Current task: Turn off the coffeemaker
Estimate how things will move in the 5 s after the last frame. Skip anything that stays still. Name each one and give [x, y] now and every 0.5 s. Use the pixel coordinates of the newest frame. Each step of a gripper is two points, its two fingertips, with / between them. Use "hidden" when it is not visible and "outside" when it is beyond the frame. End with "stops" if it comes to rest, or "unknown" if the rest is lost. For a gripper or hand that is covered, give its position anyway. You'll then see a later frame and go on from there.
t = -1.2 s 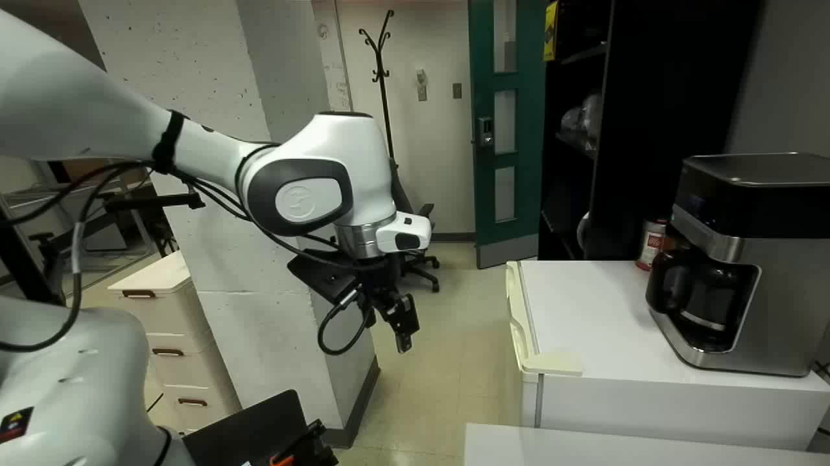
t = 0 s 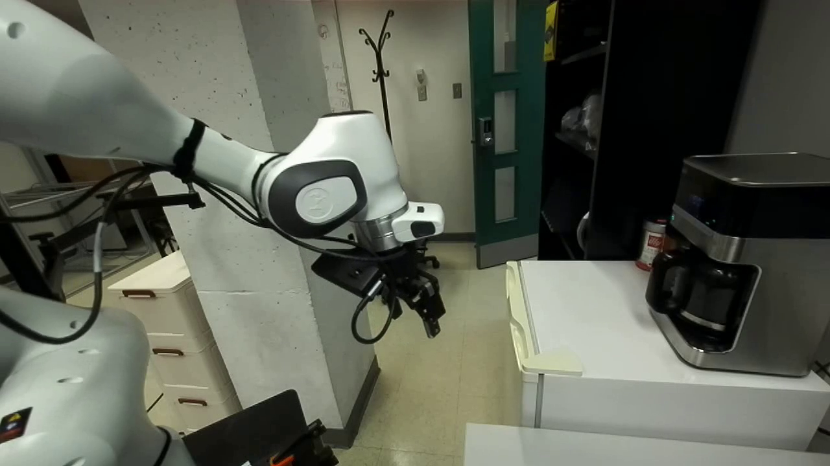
gripper: [436, 334]/[402, 317] [488, 312]/[450, 305] [555, 273]/[512, 282] [606, 239]/[563, 260] [632, 219]/[593, 244] [652, 208]/[617, 235] [660, 217]/[634, 237] [655, 217]/[650, 222] [664, 212]/[664, 213] [672, 218]/[671, 218] [671, 218]/[671, 219]

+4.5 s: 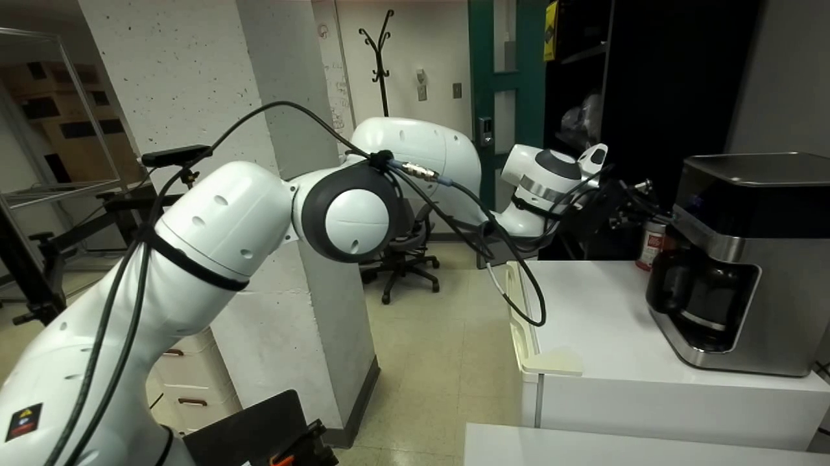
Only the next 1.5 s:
gripper: [672, 218]/[671, 218] [671, 218]/[671, 219] [650, 213]/[650, 214] [635, 212]/[634, 213]

